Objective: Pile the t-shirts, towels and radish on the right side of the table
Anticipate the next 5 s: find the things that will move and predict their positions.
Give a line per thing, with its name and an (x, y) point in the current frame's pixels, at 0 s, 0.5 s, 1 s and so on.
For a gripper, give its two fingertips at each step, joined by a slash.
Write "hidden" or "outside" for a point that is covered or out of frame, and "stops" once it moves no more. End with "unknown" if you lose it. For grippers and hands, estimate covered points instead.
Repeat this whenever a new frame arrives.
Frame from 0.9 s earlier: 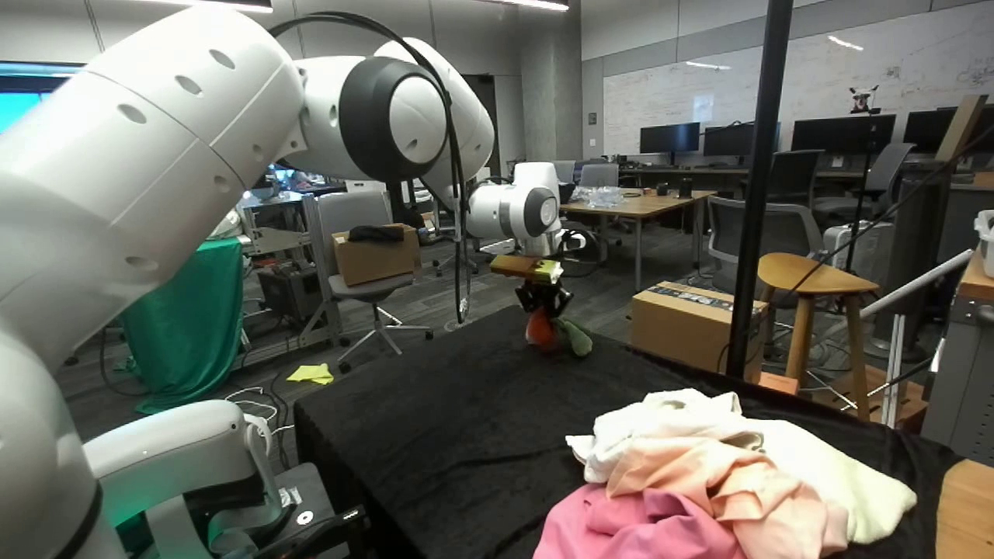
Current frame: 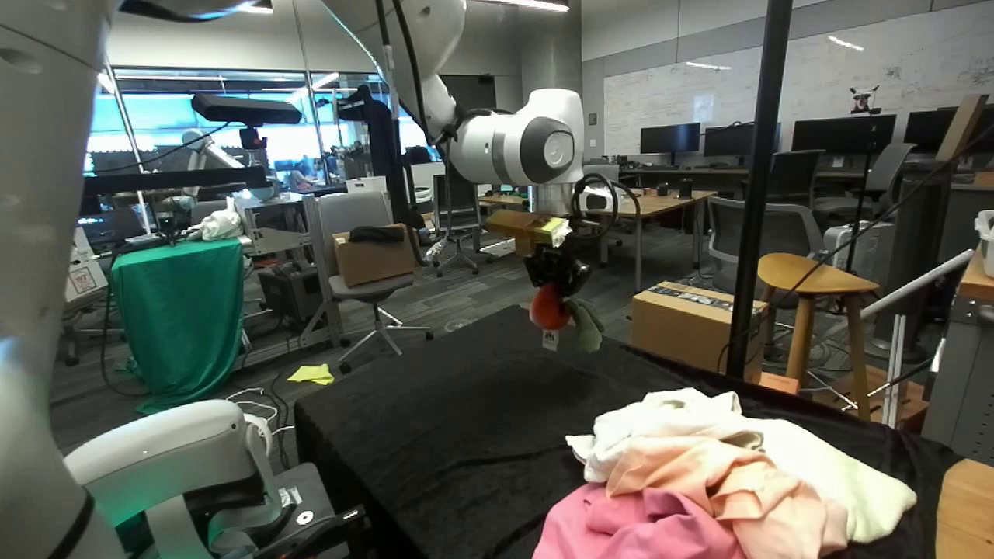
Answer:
red plush radish with green leaves: (562, 315) (595, 336) (632, 362) (680, 392) (674, 420) (644, 433) (648, 435) (668, 428) (659, 427) (648, 427) (648, 427)
gripper: (560, 313)/(554, 311) (587, 325)/(581, 322) (614, 354)/(609, 350) (663, 385)/(658, 378) (657, 422)/(654, 414) (617, 447)/(613, 440) (622, 452)/(619, 445) (642, 441)/(627, 413) (657, 413)/(633, 374) (659, 372)/(631, 341) (567, 301)/(538, 285)

